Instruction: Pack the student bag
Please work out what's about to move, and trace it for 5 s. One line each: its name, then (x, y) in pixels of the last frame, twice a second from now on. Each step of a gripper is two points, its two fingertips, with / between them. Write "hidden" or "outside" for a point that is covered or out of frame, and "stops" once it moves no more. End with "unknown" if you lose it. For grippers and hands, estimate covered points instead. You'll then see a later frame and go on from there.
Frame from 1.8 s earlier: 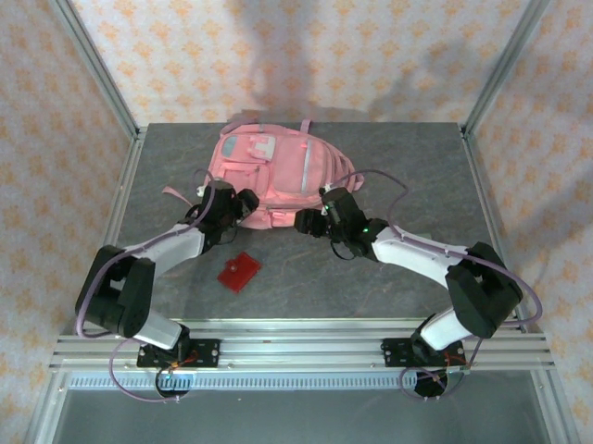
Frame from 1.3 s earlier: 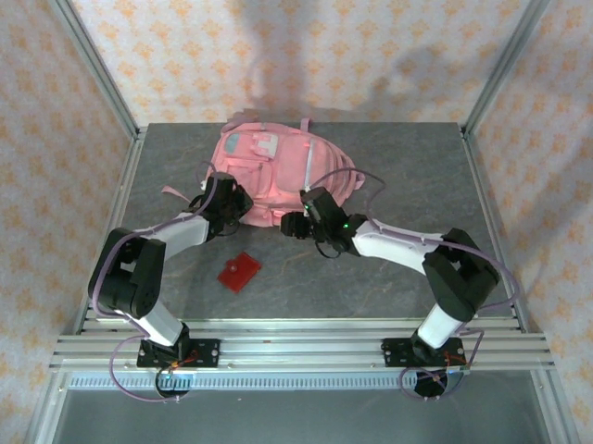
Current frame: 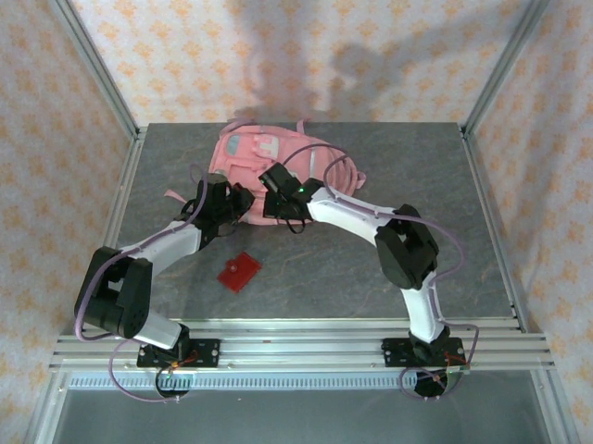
robot's left gripper: (251, 195)/(251, 195) (254, 194)/(254, 194) (255, 194)/(255, 194) (253, 197)/(253, 197) (251, 194)/(251, 194) (236, 175)/(243, 171) (265, 208)/(280, 199) (278, 203)/(279, 202) stops
robot's right gripper: (276, 209)/(276, 209) (270, 206)/(279, 207) (280, 207)/(280, 207) (314, 211)/(314, 211) (320, 215)/(320, 215) (297, 224)/(297, 224) (305, 210)/(312, 210) (300, 211)/(311, 210) (297, 217)/(307, 216) (300, 214)/(303, 214) (300, 216)/(300, 216)

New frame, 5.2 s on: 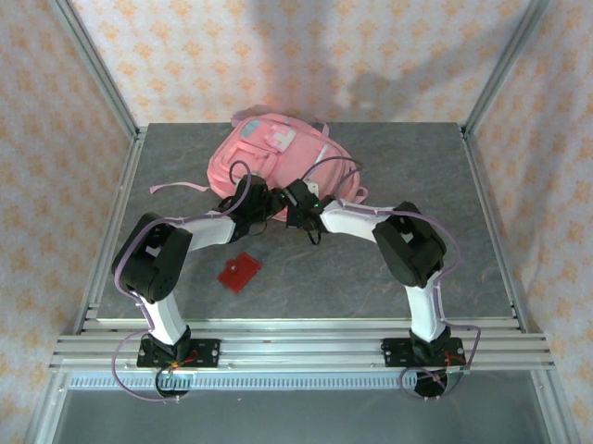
robot's left gripper: (275, 203)/(284, 197) (278, 199)/(285, 194) (283, 198)/(283, 198) (284, 199)/(284, 199) (284, 199)/(284, 199) (284, 198)/(284, 198) (284, 200)/(284, 200) (282, 206)/(282, 206) (252, 200)/(253, 200) (259, 222)/(275, 215) (272, 217)/(272, 217)
robot's right gripper: (300, 216)/(300, 216) (295, 214)/(295, 214) (295, 217)/(299, 217) (297, 218)/(300, 218) (294, 221)/(300, 222) (299, 220)/(299, 221) (317, 219)/(317, 219) (321, 227)/(321, 227) (294, 232)/(294, 232) (293, 234)/(293, 234) (306, 232)/(306, 232)

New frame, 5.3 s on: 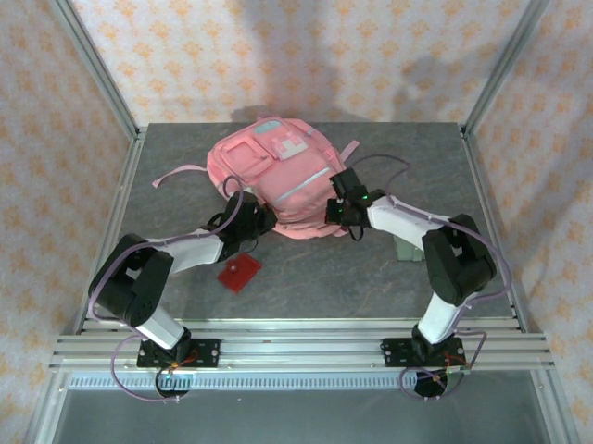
pink backpack: (281, 177) (292, 181) (303, 185) stops
robot's left gripper: (272, 215)/(272, 215) (276, 212)/(276, 212) (246, 185)/(247, 185) (256, 207)/(272, 200) (268, 220)/(284, 212) (278, 213)/(278, 213) (265, 209)/(265, 209) (267, 209)/(267, 209) (275, 210)/(275, 210) stops
robot's right gripper: (337, 215)/(337, 215) (350, 219)/(350, 219) (305, 237)/(305, 237) (295, 233)/(295, 233) (296, 228)/(296, 228) (306, 229)/(306, 229) (341, 217)/(341, 217) (300, 227)/(312, 228) (291, 229)/(300, 231) (295, 233)/(295, 233) (320, 232)/(320, 232)

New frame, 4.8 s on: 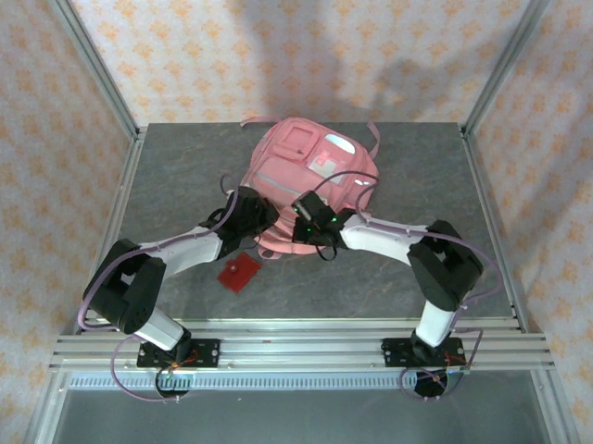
pink backpack: (307, 185) (301, 182) (297, 180) (298, 185) (296, 188) (294, 189) (300, 189) (305, 189) stops
robot's left gripper: (275, 211)/(275, 211) (272, 210)/(272, 210) (271, 209)/(271, 209) (249, 192)/(249, 192) (246, 211)/(260, 202) (245, 216)/(256, 208) (245, 213)/(256, 207) (248, 205)/(262, 198) (251, 211)/(265, 205) (253, 211)/(268, 206) (263, 205)/(282, 202)
robot's right gripper: (303, 233)/(303, 233) (335, 221)/(335, 221) (346, 190)/(346, 190) (346, 213)/(346, 213) (282, 223)/(282, 223) (298, 219)/(298, 219) (304, 218)/(304, 218) (295, 195)/(307, 199) (289, 194)/(299, 200) (296, 195)/(296, 195) (303, 184)/(303, 184)

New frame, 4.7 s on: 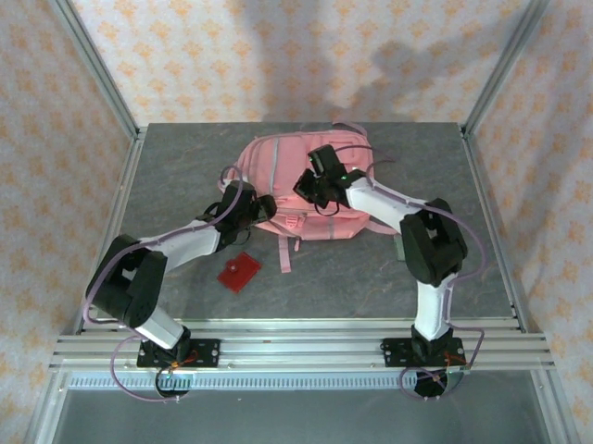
robot's left gripper: (253, 208)/(270, 203) (269, 201)/(291, 198) (280, 197)/(281, 196) (280, 194)/(285, 194) (269, 196)/(269, 196) (273, 206)/(273, 206) (306, 218)/(306, 218) (307, 220)/(307, 220) (285, 220)/(285, 220) (256, 210)/(256, 210) (308, 221)/(308, 221)
robot's right gripper: (299, 191)/(299, 191) (303, 185)/(303, 185) (305, 185)/(305, 185) (307, 184)/(307, 184) (310, 189)/(310, 189) (315, 192)/(315, 192) (320, 179)/(329, 186) (307, 197)/(314, 203) (311, 203)/(311, 203) (320, 200)/(320, 201) (341, 176)/(346, 182)

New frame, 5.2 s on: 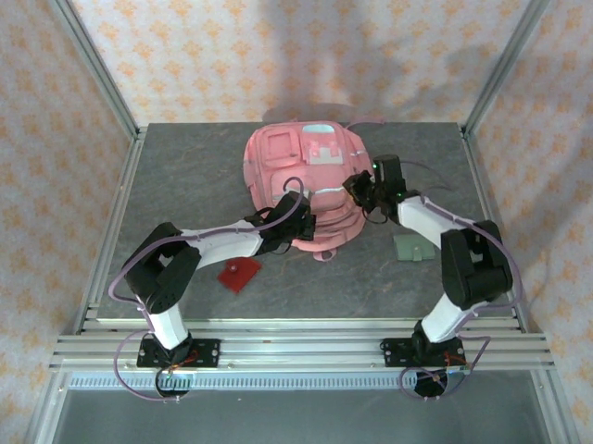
red wallet: (239, 272) (239, 272) (239, 272) (239, 272) (239, 272) (239, 272) (239, 272) (239, 272) (239, 272) (248, 272) (259, 268)
robot's left gripper: (311, 222)/(311, 222) (307, 224)/(307, 224) (305, 225)/(305, 225) (280, 221)/(280, 221) (270, 222)/(270, 222) (304, 228)/(304, 228) (274, 220)/(276, 219) (236, 224)/(257, 220) (217, 254)/(243, 247) (225, 273)/(247, 266) (248, 276)/(251, 275)
robot's right gripper: (344, 186)/(347, 189) (335, 191)/(337, 197) (320, 198)/(322, 203) (319, 203)/(320, 204) (334, 190)/(334, 191) (326, 188)/(328, 192) (326, 195)/(327, 196) (326, 194)/(334, 203) (335, 213)/(348, 220) (303, 251)/(316, 252) (280, 269)/(292, 269)

